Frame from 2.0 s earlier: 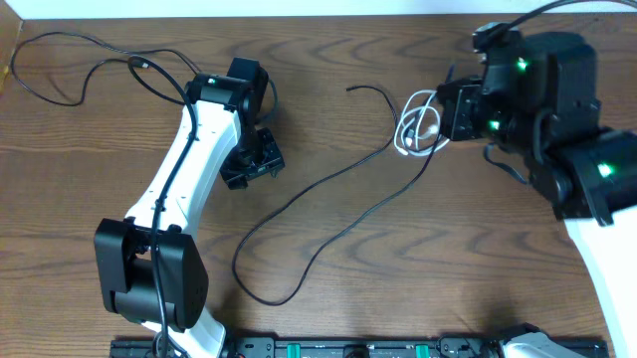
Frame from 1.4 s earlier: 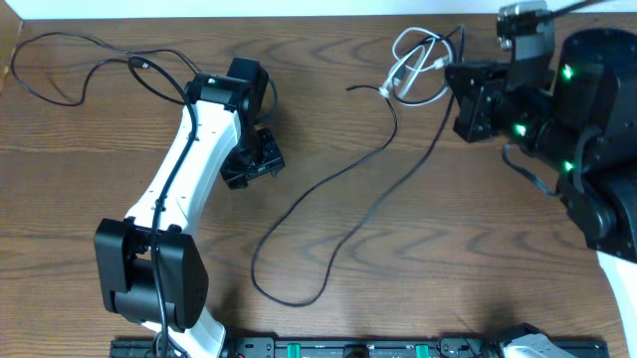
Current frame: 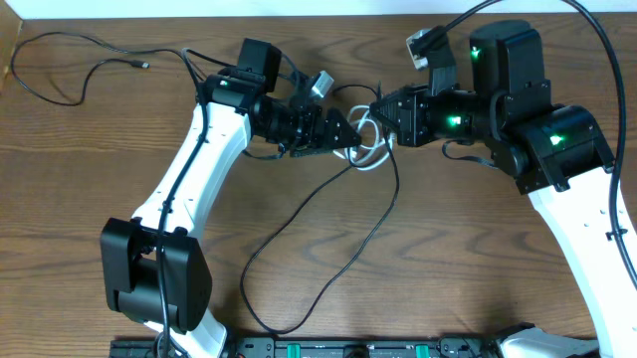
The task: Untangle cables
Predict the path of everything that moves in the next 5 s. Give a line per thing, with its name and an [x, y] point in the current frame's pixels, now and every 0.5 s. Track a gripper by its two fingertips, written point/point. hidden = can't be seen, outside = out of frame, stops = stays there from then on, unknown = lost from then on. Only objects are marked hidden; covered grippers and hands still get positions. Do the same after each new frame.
white cable: [363, 141] [363, 141] [359, 142] [338, 151] [328, 149] [308, 143] [311, 154] [287, 149] [255, 151] [223, 152] [220, 149]
long black cable: [329, 210] [329, 211] [330, 210] [332, 201] [384, 173] [430, 144] [445, 159] [438, 181] stops
robot's left gripper: [341, 141]/[363, 138] [345, 137]/[370, 135] [365, 135]/[374, 135] [336, 146]/[338, 146] [281, 154]/[283, 154] [253, 155]/[254, 154] [245, 158]/[247, 157] [219, 122]/[221, 121] [116, 89]/[119, 87] [64, 113]/[66, 112] [23, 139]/[25, 136]
robot's right gripper: [372, 109]/[372, 109] [370, 107]/[370, 107] [369, 108]/[369, 108] [376, 110]/[376, 110] [456, 35]/[456, 35] [565, 14]/[565, 14] [612, 44]/[612, 44] [618, 77]/[618, 77] [618, 95]/[618, 95] outside outside

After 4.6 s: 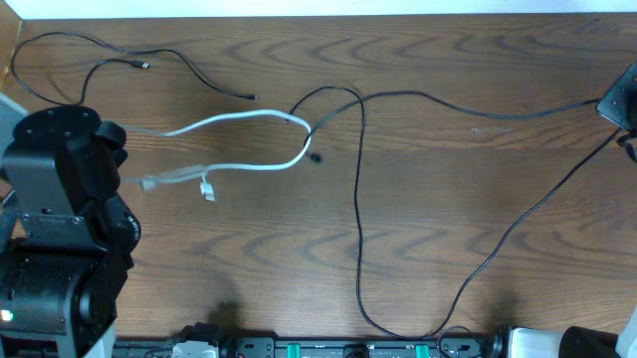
white cable: [217, 152] [220, 148] [224, 144] hidden hidden hidden hidden [166, 149] [216, 101] [140, 154] [144, 138]
long black cable: [435, 182] [433, 182] [432, 182] [437, 189] [447, 200] [450, 202] [449, 198] stops
robot's left gripper: [56, 122]/[58, 120] [15, 142]/[17, 140] [7, 130]/[9, 128] outside outside [43, 96]/[44, 94] [88, 98]/[89, 96] [147, 77]/[148, 76] [173, 53]/[174, 51] [124, 88]/[125, 87] [131, 70]/[132, 69]
robot's right gripper: outside outside outside outside outside [590, 92]/[590, 92] [581, 91]/[581, 91] stops

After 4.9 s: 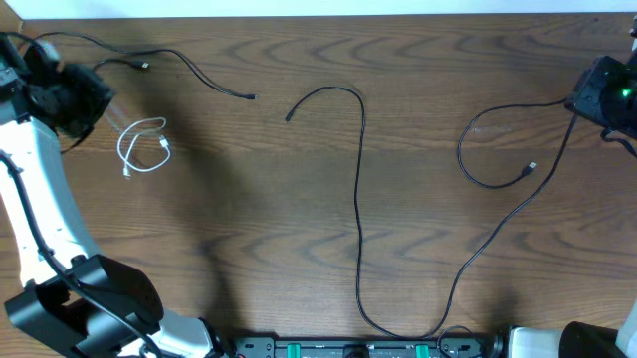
white cable: [138, 140] [164, 128] [173, 123] [159, 132] [159, 130] [161, 130] [161, 129] [161, 128] [162, 127] [162, 124] [157, 117]
robot's left gripper: [116, 83]/[117, 81] [146, 59]/[147, 58] [151, 92]/[152, 90] [96, 116]/[114, 84] [88, 101]/[100, 66] [134, 102]/[144, 76] [150, 148]/[151, 147] [166, 160]/[167, 159] [169, 152]/[170, 151] [165, 150]/[166, 148] [149, 139]/[150, 137]

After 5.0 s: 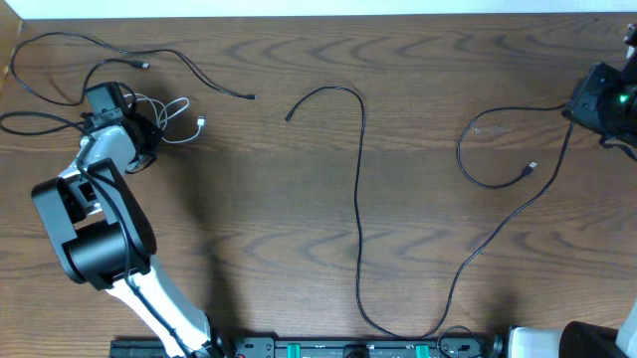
white cable: [157, 117] [155, 118] [155, 118] [154, 118] [136, 114] [127, 113] stops
robot's left gripper: [149, 139]/[150, 137] [116, 147]/[117, 145] [193, 99]/[194, 98] [217, 124]/[218, 123] [182, 129]/[183, 128] [171, 134]/[172, 133] [175, 86]/[202, 69] [280, 175]/[314, 162] [321, 225]/[360, 222] [340, 257]/[375, 254] [349, 263]/[373, 261]

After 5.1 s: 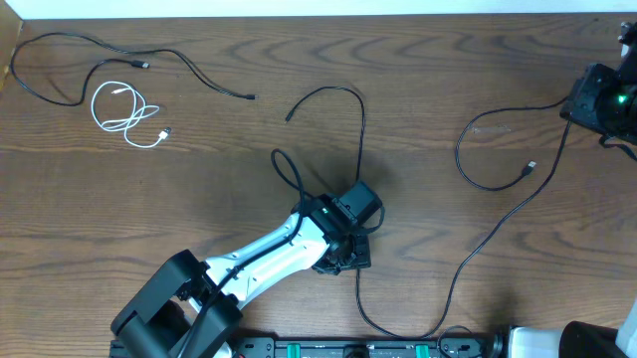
long black cable: [448, 196] [448, 196] [448, 196] [453, 172] [440, 160] [421, 155] [400, 160] [398, 164] stops
robot's left gripper: [349, 263]/[372, 261] [360, 267]/[383, 264] [377, 270]/[379, 270] [376, 196]/[377, 196] [328, 119]/[329, 118] [281, 79]/[282, 78] [261, 123]/[262, 121] [255, 146]/[256, 145] [250, 150]/[252, 149] [250, 154]/[252, 153] [250, 156]/[251, 155]
robot's right gripper: [571, 100]/[571, 100] [571, 101]/[571, 101] [570, 104]/[570, 104] [568, 103]/[572, 104] [535, 96]/[579, 113] [438, 143]/[490, 139] [367, 207]/[399, 181] [342, 214]/[377, 194] [328, 214]/[366, 201] [328, 212]/[368, 205] [321, 219]/[352, 194]

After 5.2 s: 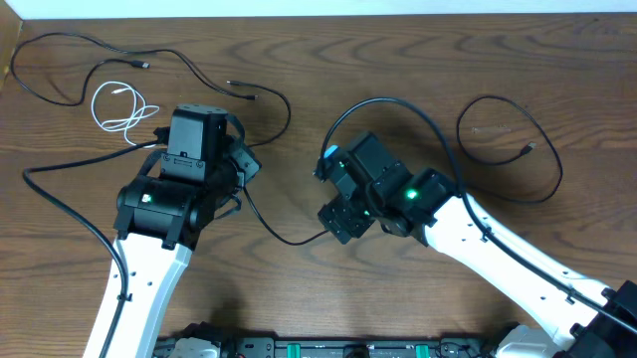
long black cable: [397, 167] [393, 162] [394, 163] [392, 163] [390, 163] [393, 145] [396, 121] [396, 116] [393, 122] [390, 130] [388, 135]
robot's left gripper: [250, 153]/[252, 152] [227, 141]/[228, 139] [256, 144]/[257, 142] [252, 143]/[253, 142] [244, 151]/[246, 148] [215, 187]/[242, 158] [242, 144]/[273, 129] [299, 158]/[325, 161] [345, 154]/[369, 177] [362, 137]/[381, 168] [358, 127]/[378, 148]
robot's right gripper: [322, 221]/[351, 191] [311, 249]/[328, 207] [304, 240]/[318, 199] [298, 242]/[305, 217] [302, 220]/[302, 220] [336, 149]/[336, 149] [396, 112]/[396, 112] [406, 83]/[406, 83] [404, 68]/[404, 68] [371, 82]/[371, 82] [367, 80]/[367, 80]

